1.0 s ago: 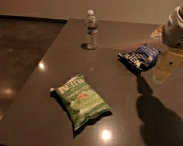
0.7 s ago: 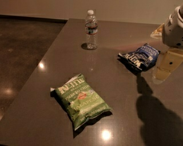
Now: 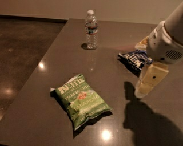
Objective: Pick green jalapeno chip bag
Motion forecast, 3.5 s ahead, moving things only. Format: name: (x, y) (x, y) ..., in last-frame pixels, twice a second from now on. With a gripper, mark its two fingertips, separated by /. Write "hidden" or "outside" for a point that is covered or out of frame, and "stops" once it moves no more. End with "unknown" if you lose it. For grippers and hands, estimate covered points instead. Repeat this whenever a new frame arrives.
green jalapeno chip bag: (81, 100) (81, 100) (81, 100) (81, 100) (81, 100) (81, 97) (85, 85) (89, 75)
blue chip bag: (141, 58) (141, 58) hidden hidden hidden hidden (147, 61) (147, 61)
robot gripper: (139, 96)/(136, 47) (118, 108)/(117, 59) (99, 118)/(103, 70) (91, 124)/(95, 78) (85, 124)/(90, 85) (87, 112)/(89, 95) (92, 97)/(94, 85) (96, 87)/(98, 75)

